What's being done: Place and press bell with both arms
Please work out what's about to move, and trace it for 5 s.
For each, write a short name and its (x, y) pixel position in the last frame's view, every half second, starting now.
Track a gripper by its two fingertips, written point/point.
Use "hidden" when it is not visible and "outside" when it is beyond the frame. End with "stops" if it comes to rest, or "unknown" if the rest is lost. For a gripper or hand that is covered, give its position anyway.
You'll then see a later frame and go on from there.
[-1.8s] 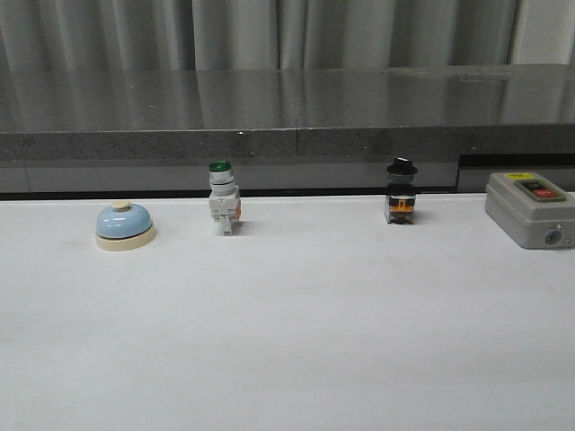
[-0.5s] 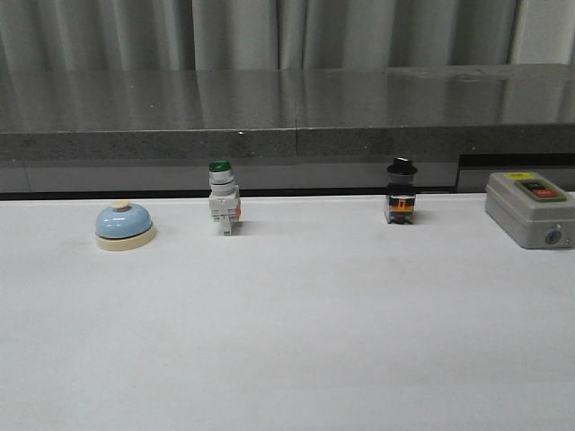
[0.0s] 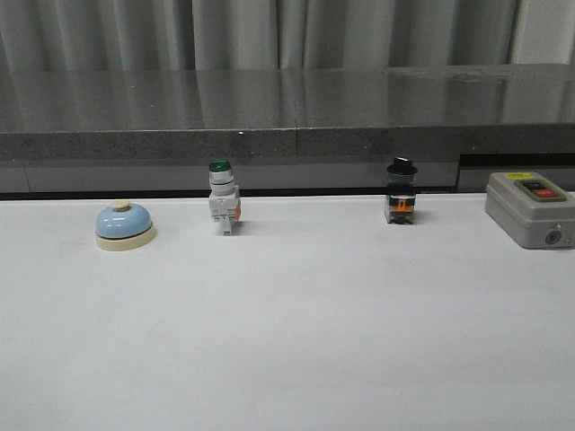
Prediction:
blue call bell: (125, 226) (125, 226) (125, 226) (125, 226) (124, 226) (124, 228) (135, 185) (205, 153) (299, 188) (310, 229) (322, 271)
robot's left gripper: outside outside (18, 136)/(80, 133) (90, 197)/(143, 195) (104, 232)/(155, 231) (109, 232)/(148, 232) (99, 191)/(140, 190) (184, 149)/(225, 149) (308, 214)/(354, 222) (309, 265)/(356, 278) (306, 264)/(359, 280)

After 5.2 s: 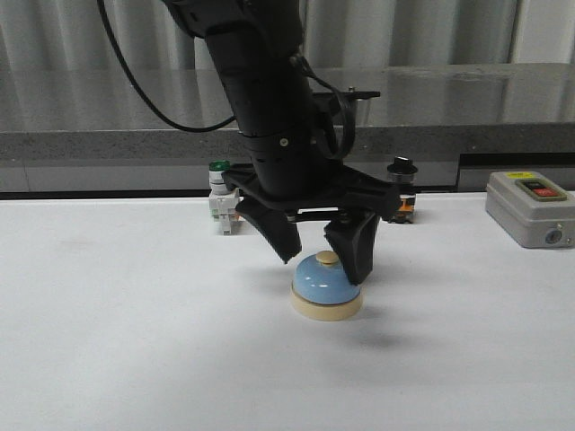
robot's left gripper: (305, 264)/(359, 280) (325, 202)/(329, 202) (192, 80)/(192, 80) outside outside stops

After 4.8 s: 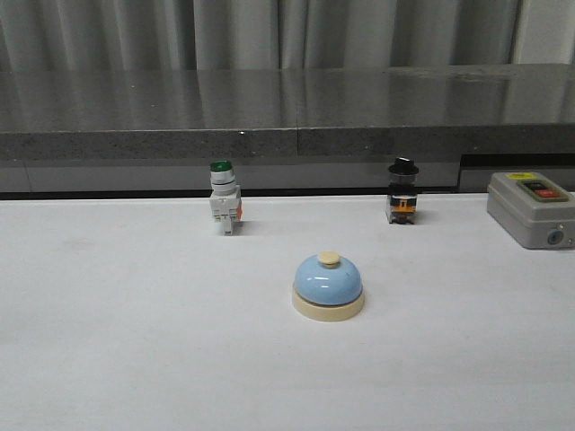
robot's right gripper: outside outside (406, 217)/(406, 217) (320, 231)/(320, 231) (320, 260)/(320, 260) (366, 188)/(366, 188) outside outside stops

